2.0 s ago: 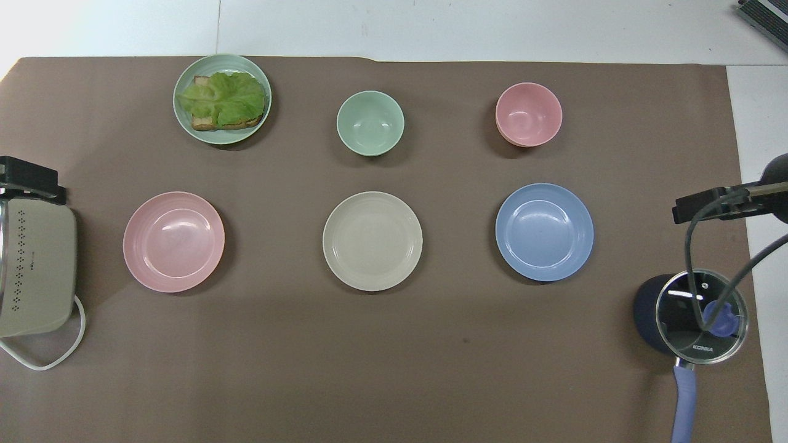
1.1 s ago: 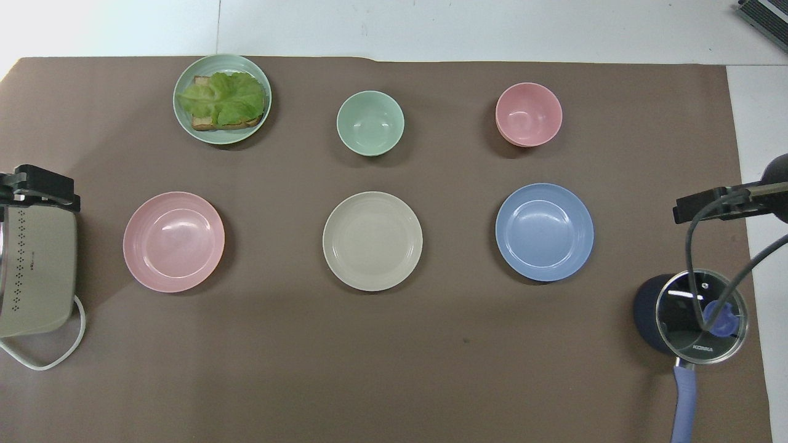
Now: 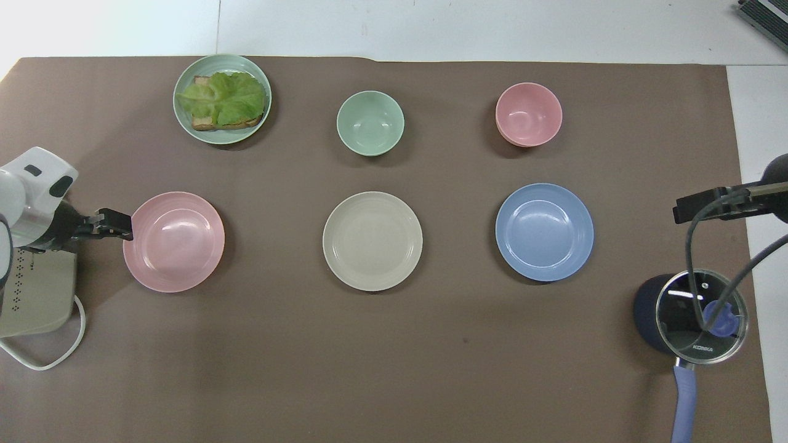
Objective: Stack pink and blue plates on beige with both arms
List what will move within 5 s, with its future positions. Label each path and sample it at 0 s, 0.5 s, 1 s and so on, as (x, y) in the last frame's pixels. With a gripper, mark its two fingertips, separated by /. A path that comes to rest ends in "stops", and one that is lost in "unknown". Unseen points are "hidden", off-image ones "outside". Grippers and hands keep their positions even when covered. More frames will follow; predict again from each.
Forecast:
pink plate: (174, 241) (174, 241) (174, 241) (174, 241) (176, 245) (188, 238) (295, 236) (360, 241) (372, 241) stops
robot's left gripper: (125, 233)/(73, 245) (135, 248)/(88, 262) (142, 253)/(98, 270) (134, 260)/(118, 267) (127, 264)/(126, 265) (127, 258)/(126, 259) (240, 257)/(239, 258) (312, 259)/(311, 260) (327, 252)/(302, 264) (261, 211)/(215, 229) (138, 189)/(76, 195)

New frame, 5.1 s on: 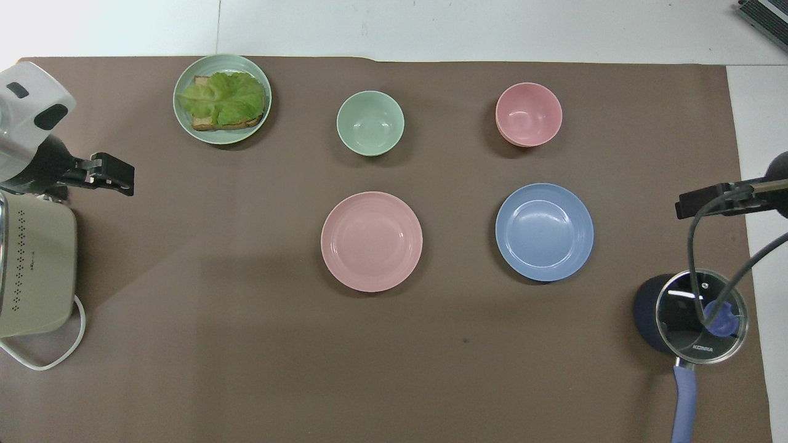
blue plate: (544, 231) (544, 231) (544, 231) (544, 231) (544, 231) (539, 233) (535, 223) (529, 220) (509, 216) (438, 220) (383, 227)
robot's left gripper: (127, 187)/(64, 192) (97, 189)/(30, 193) stops
robot's right gripper: (752, 203)/(683, 210) (721, 194)/(657, 200) (647, 195)/(598, 200) (604, 200)/(568, 204) (595, 211)/(570, 214) (583, 220)/(577, 220) (579, 217)/(577, 217) (577, 213)/(575, 213) (560, 206)/(558, 207) (483, 209)/(481, 209) (434, 222)/(432, 222)

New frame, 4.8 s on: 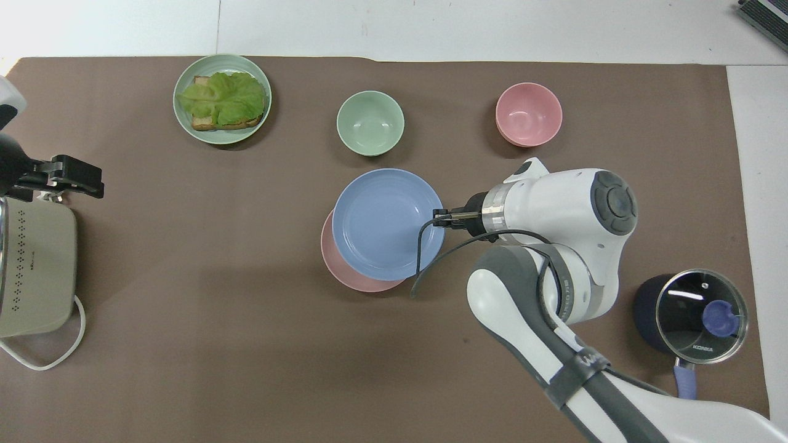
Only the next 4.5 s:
blue plate: (388, 224) (377, 232) (376, 236) stops
robot's right gripper: (442, 220)/(440, 220) (428, 228)/(426, 228) (427, 232)/(424, 232) (430, 235)/(409, 235) (451, 216)/(410, 215) (571, 177)/(521, 179) (672, 170)/(614, 172) (741, 176)/(673, 181) (757, 196)/(686, 201) (751, 198)/(679, 202)

